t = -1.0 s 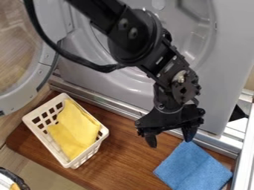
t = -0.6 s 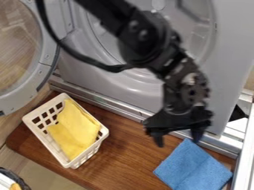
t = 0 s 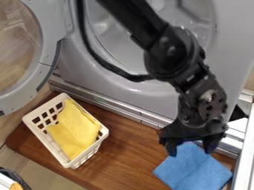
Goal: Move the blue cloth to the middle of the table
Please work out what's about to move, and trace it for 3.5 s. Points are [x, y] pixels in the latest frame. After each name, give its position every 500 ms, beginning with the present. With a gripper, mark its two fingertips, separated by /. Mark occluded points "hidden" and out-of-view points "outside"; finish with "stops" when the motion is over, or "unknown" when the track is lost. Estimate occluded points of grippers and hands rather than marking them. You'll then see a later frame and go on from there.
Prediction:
blue cloth: [193, 172] [193, 172] [193, 172] [190, 172] [166, 174] [148, 176] [137, 178] [130, 180]
black robot gripper: [173, 155]/[208, 153] [180, 166]/[213, 164] [178, 176]/[208, 175] [174, 176]/[204, 175] [150, 180]/[178, 177] [132, 182]/[159, 176] [123, 187]/[149, 177] [115, 188]/[142, 175]

